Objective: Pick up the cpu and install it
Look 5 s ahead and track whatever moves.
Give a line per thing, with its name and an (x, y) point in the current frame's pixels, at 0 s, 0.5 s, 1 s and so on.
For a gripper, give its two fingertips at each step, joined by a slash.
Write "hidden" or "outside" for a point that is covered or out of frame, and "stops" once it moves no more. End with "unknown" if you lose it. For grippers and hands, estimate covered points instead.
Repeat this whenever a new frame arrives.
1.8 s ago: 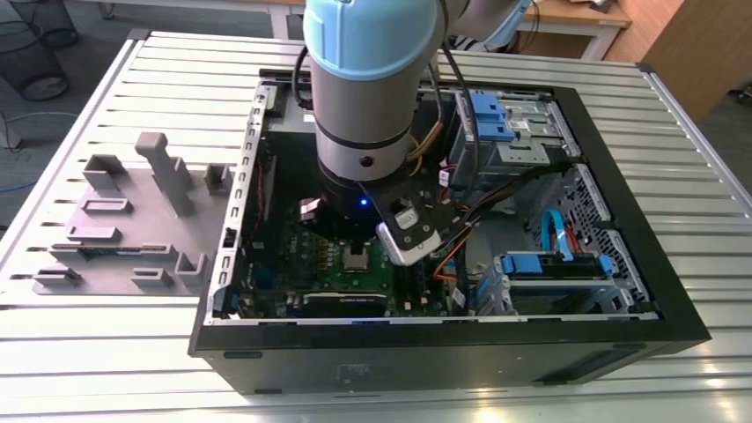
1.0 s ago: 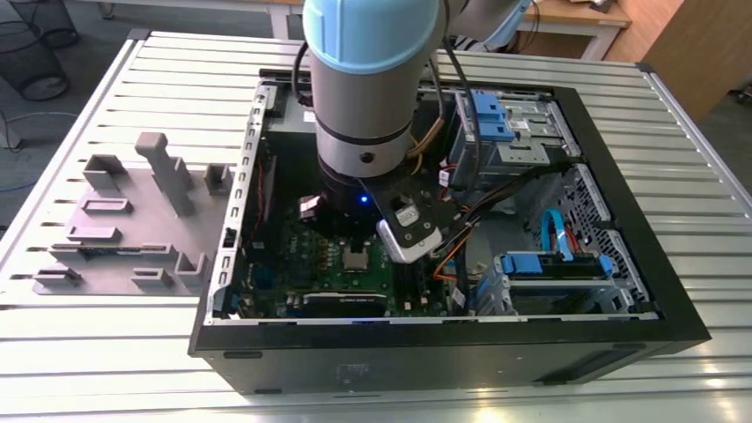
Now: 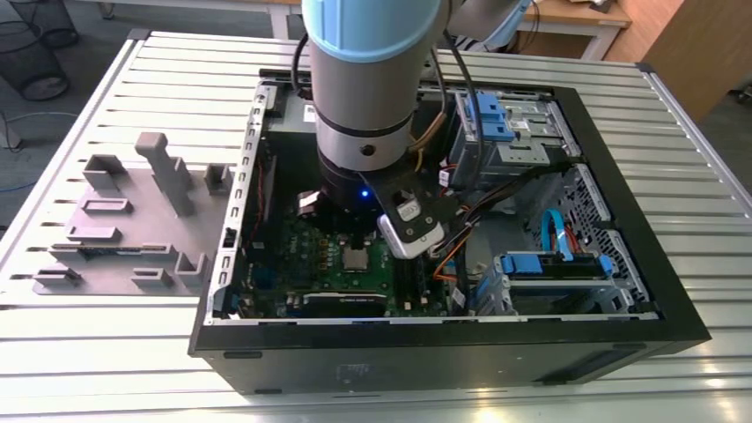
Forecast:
gripper: (362, 248)/(361, 248) (362, 247)/(361, 247) (362, 244)/(361, 244) (364, 241)/(364, 242) (370, 240)/(370, 240) (374, 239)/(374, 239) (375, 239)/(375, 239) (375, 240)/(375, 240) (378, 240)/(377, 240) (381, 239)/(381, 239) (384, 237)/(384, 237)

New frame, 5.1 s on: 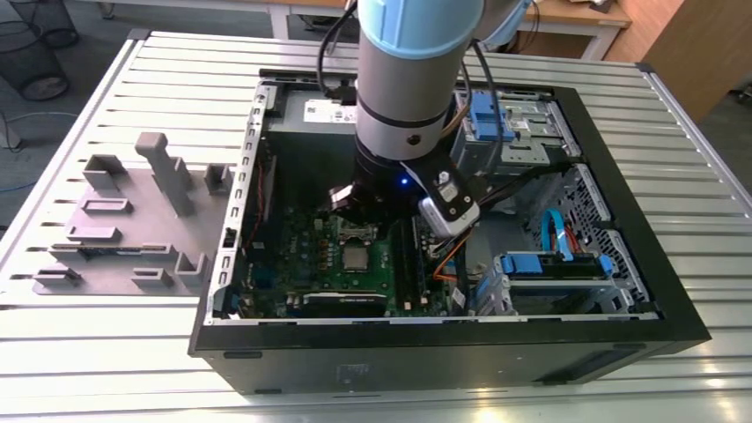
gripper: (385, 236)/(384, 237) (387, 233)/(386, 233) (386, 231)/(386, 231) (386, 230)/(385, 230) (387, 228)/(386, 228) (390, 225)/(389, 226) (392, 222)/(392, 222) (394, 220)/(393, 220) stops

